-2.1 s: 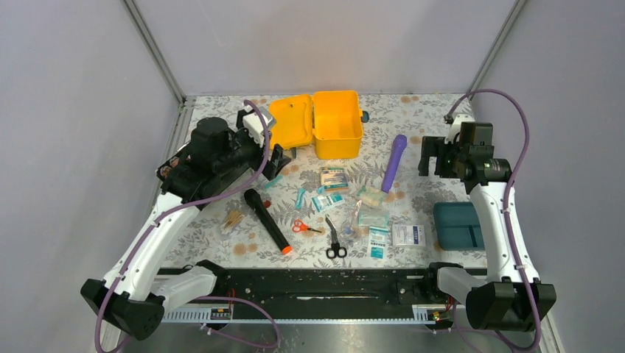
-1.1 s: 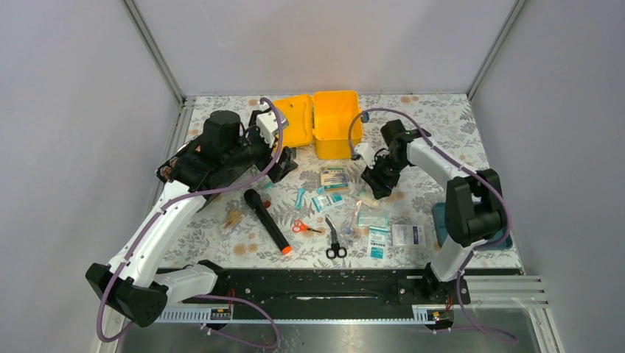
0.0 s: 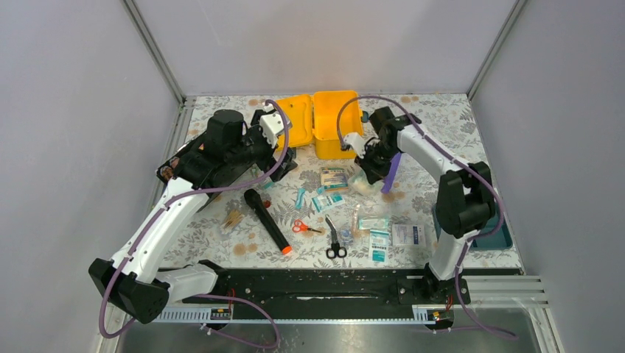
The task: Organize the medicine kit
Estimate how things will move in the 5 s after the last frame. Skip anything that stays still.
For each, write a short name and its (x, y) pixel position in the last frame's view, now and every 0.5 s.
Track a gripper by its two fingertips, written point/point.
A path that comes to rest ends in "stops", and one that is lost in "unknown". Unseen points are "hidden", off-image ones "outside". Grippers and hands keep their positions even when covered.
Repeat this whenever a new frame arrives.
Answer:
cream packet in clear wrap: (362, 184) (339, 153) (329, 152) (322, 156) (323, 149) (325, 143) (327, 141) (332, 115) (335, 102) (332, 110) (327, 119)
robot's left gripper: (279, 139)/(297, 164) (295, 131)/(299, 166) (316, 140)/(312, 167) (322, 154)/(320, 158) (317, 150)/(317, 151) (316, 141)/(316, 142) (315, 142)/(315, 142) (280, 110)/(300, 130) (258, 111)/(283, 130) (239, 103)/(267, 121) (238, 105)/(266, 122)
robot's right gripper: (370, 183)/(370, 183) (349, 157)/(349, 157) (338, 155)/(338, 155) (329, 156)/(329, 156) (341, 157)/(341, 142) (334, 156)/(339, 134) (331, 139)/(331, 139) (347, 105)/(347, 105) (340, 107)/(340, 107) (334, 114)/(334, 114) (325, 123)/(325, 123)

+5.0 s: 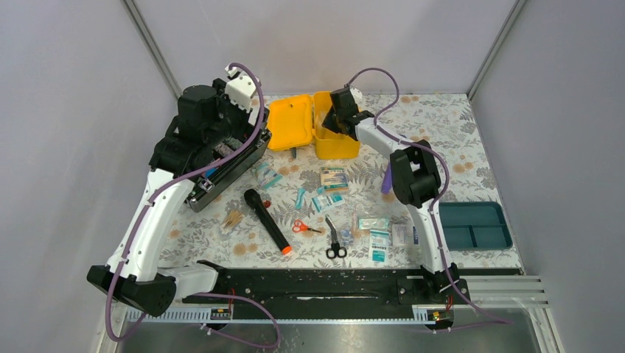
robot's left gripper: (238, 105)/(266, 122) (236, 106)/(264, 123) (246, 119)/(272, 135) (261, 124)/(284, 138) (261, 133)/(283, 149) (254, 136)/(277, 154) stops
robot's right gripper: (325, 124)/(325, 124) (321, 123)/(330, 127) (329, 102)/(352, 108) (348, 167)/(360, 153) (345, 194)/(346, 180) (346, 194)/(342, 180) (347, 188)/(346, 187) (347, 192)/(344, 180) (331, 199)/(328, 185) (328, 190)/(327, 185) (336, 177)/(336, 177)

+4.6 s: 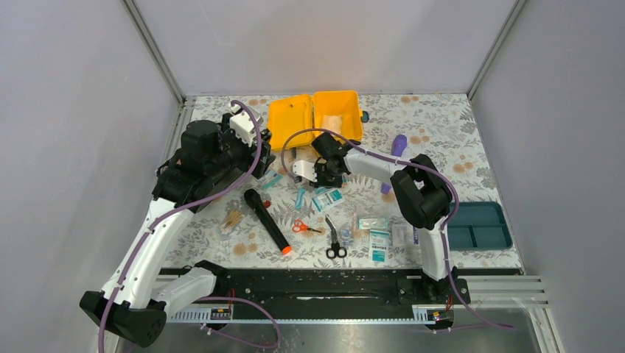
tan and green bandage pack: hidden hidden (335, 140) hidden hidden hidden (340, 122) stops
robot's left gripper: (251, 138)/(275, 155) (251, 137)/(275, 154) (251, 134)/(275, 151) (247, 136)/(272, 152) (243, 137)/(268, 152) (244, 137)/(269, 152) (249, 139)/(273, 156) (278, 154)/(290, 186) (282, 168)/(294, 197) stops
robot's right gripper: (328, 187)/(328, 187) (339, 168)/(339, 168) (342, 105)/(342, 105) (330, 100)/(330, 100) (341, 109)/(341, 109) (344, 117)/(345, 113) (339, 113)/(348, 97) (358, 161)/(371, 144) (395, 236)/(398, 218) (409, 250)/(407, 225) (398, 213)/(399, 194)

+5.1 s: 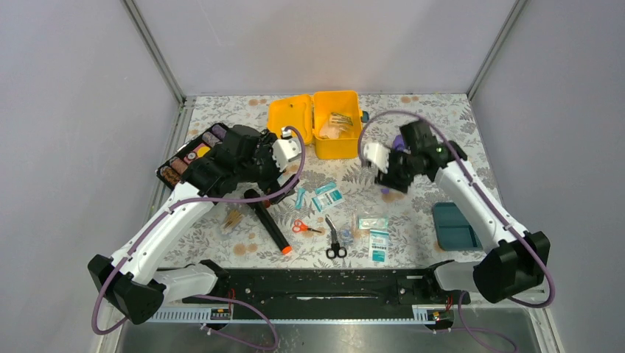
white gauze packet with dark blue label: hidden (349, 115) (331, 109) hidden hidden (332, 133) stops
pale green flat packet: (373, 222) (373, 222) (373, 222) (373, 222) (373, 222) (373, 222) (373, 222) (373, 222) (373, 220) (369, 209) (335, 111)
robot's left gripper: (280, 163)/(295, 191) (269, 156)/(288, 180) (257, 158)/(277, 181) (254, 156)/(275, 179) (255, 156)/(275, 179) (255, 159)/(275, 182) (253, 151)/(277, 171) (268, 150)/(288, 171) (269, 155)/(289, 176) (267, 160)/(287, 180) (265, 159)/(285, 179)
robot's right gripper: (389, 188)/(391, 170) (341, 111)/(352, 105) (325, 107)/(336, 107) (326, 133)/(338, 134) (320, 135)/(338, 138) (315, 128)/(337, 130) (312, 123)/(332, 119) (349, 185)/(351, 175) (370, 221)/(368, 209) (368, 206)/(368, 206) (335, 100)/(335, 100)

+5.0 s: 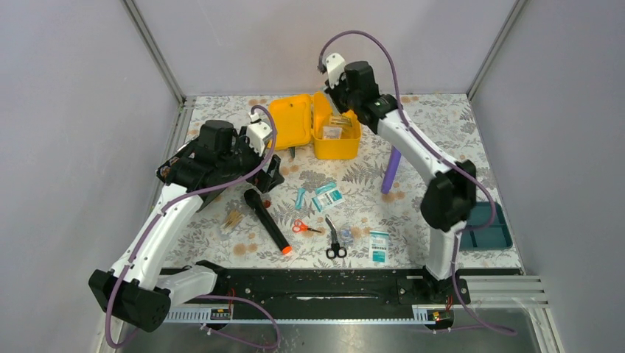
pale green flat packet: (332, 101) hidden hidden hidden (338, 119) stops
robot's left gripper: (264, 159)/(284, 178) (256, 158)/(277, 176) (255, 158)/(276, 176) (258, 158)/(278, 177) (276, 152)/(291, 177) (301, 160)/(310, 185) (307, 171)/(320, 189) (297, 170)/(311, 187) (286, 173)/(292, 183) (279, 174)/(284, 184) (276, 173)/(279, 181)
robot's right gripper: (335, 97)/(335, 97) (342, 96)/(342, 96) (344, 104)/(349, 103) (342, 103)/(353, 102) (350, 117)/(369, 112) (366, 152)/(383, 147) (368, 194)/(381, 185) (369, 211)/(381, 200) (368, 209)/(380, 199) stops

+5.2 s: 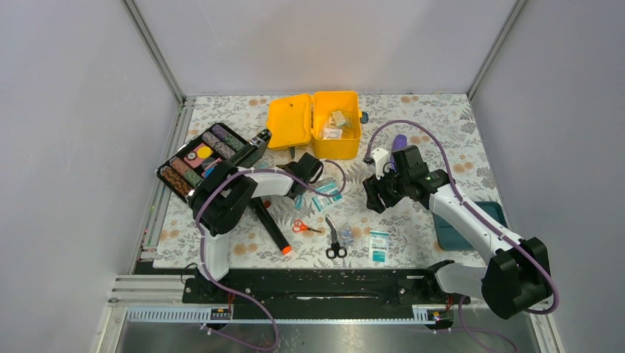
clear bag of teal sachets: hidden hidden hidden (306, 179) (318, 167) hidden hidden hidden (347, 132) stops
robot's left gripper: (276, 175)/(277, 178) (276, 181)/(276, 181) (295, 175)/(295, 175) (309, 174)/(309, 175) (315, 163)/(315, 163) (303, 141)/(311, 163) (274, 135)/(293, 157) (268, 138)/(288, 157) (266, 146)/(285, 166) (251, 198)/(258, 219) (236, 212)/(244, 223)
robot's right gripper: (367, 206)/(379, 196) (367, 206)/(378, 196) (356, 204)/(363, 186) (326, 179)/(329, 159) (314, 169)/(314, 158) (318, 146)/(318, 146) (347, 105)/(347, 105) (352, 132)/(352, 132) (349, 132)/(357, 132) (359, 113)/(368, 114) (359, 118)/(369, 119)

